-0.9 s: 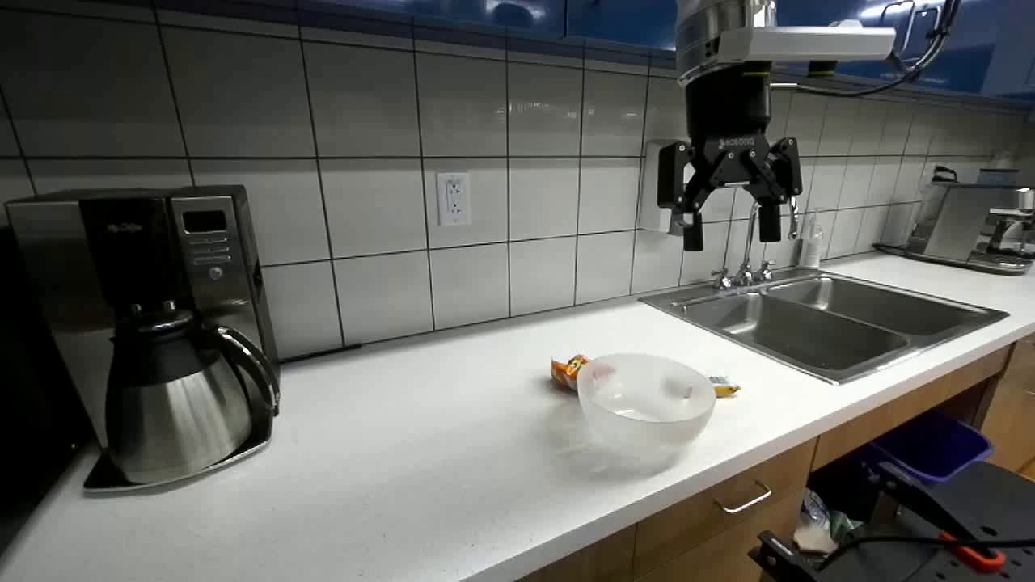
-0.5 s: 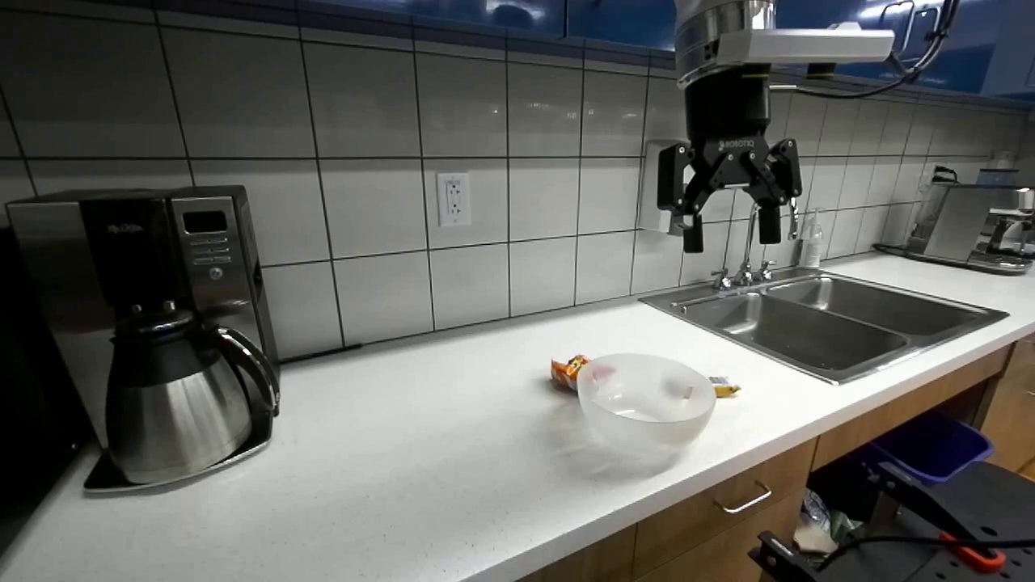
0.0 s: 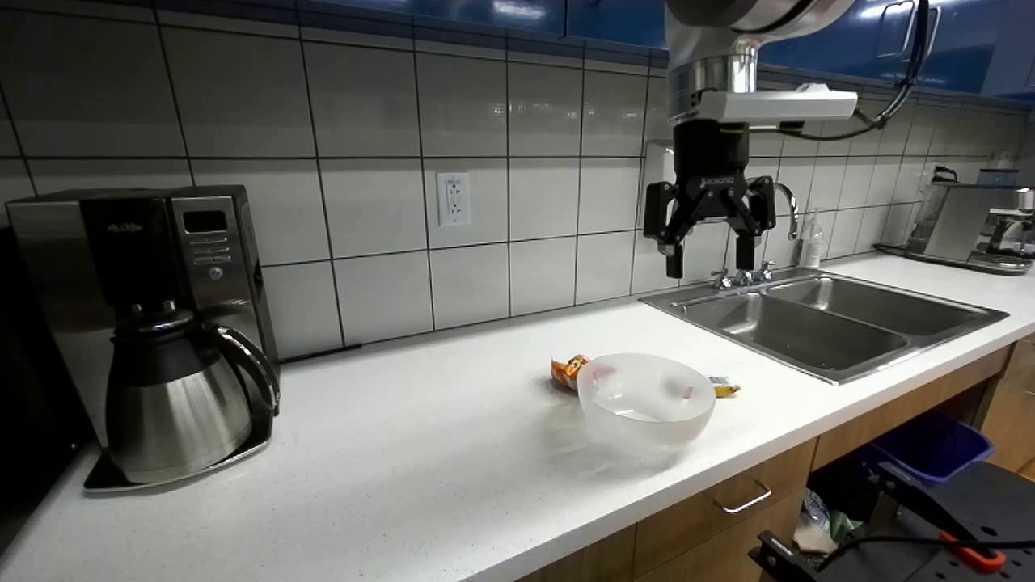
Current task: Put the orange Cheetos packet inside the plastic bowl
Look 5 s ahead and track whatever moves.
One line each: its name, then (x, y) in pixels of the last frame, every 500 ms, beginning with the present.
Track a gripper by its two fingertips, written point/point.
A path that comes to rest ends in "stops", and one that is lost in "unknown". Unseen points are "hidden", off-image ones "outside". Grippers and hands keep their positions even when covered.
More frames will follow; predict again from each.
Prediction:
orange Cheetos packet: (581, 373) (581, 373) (581, 373) (581, 373) (581, 373) (581, 373) (581, 373) (581, 373) (582, 363) (583, 354) (586, 346)
gripper: (741, 268)/(679, 277) (702, 310)/(646, 318) (666, 328)/(613, 334) (638, 344)/(588, 349) (615, 347)/(567, 352) (605, 349)/(559, 354) (598, 356)/(553, 361) (590, 361)/(561, 365) (580, 364)/(577, 364) (580, 361)/(579, 361) (582, 331)/(581, 332)

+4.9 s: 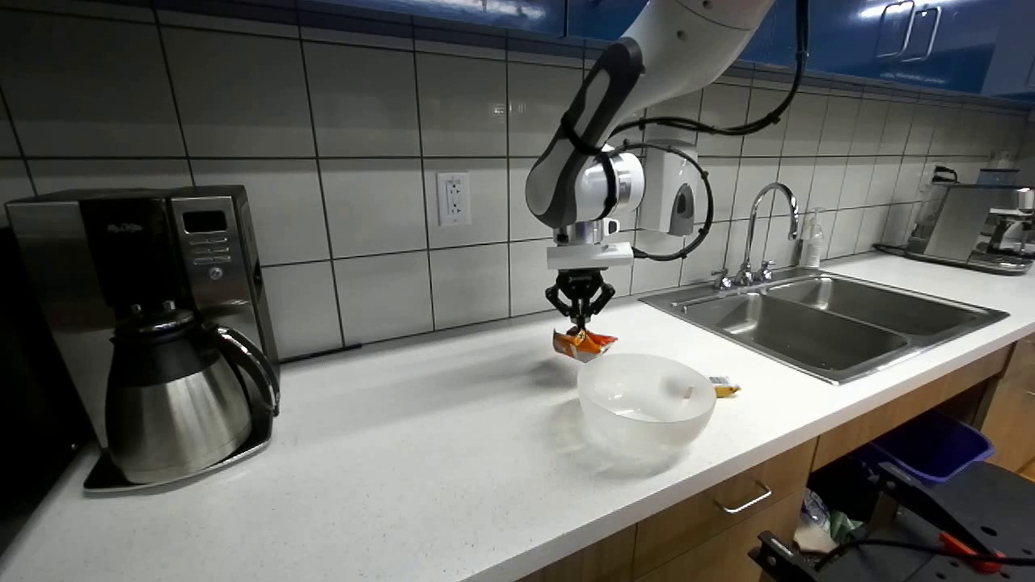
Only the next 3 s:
orange Cheetos packet: (584, 346) (603, 346) (621, 346) (639, 348) (643, 387) (647, 417) (647, 419)
gripper: (582, 336)/(581, 336) (588, 319)/(588, 319) (610, 320)/(610, 320) (638, 334)/(637, 334) (649, 357)/(649, 357) (675, 357)/(651, 364) (730, 343)/(675, 362)

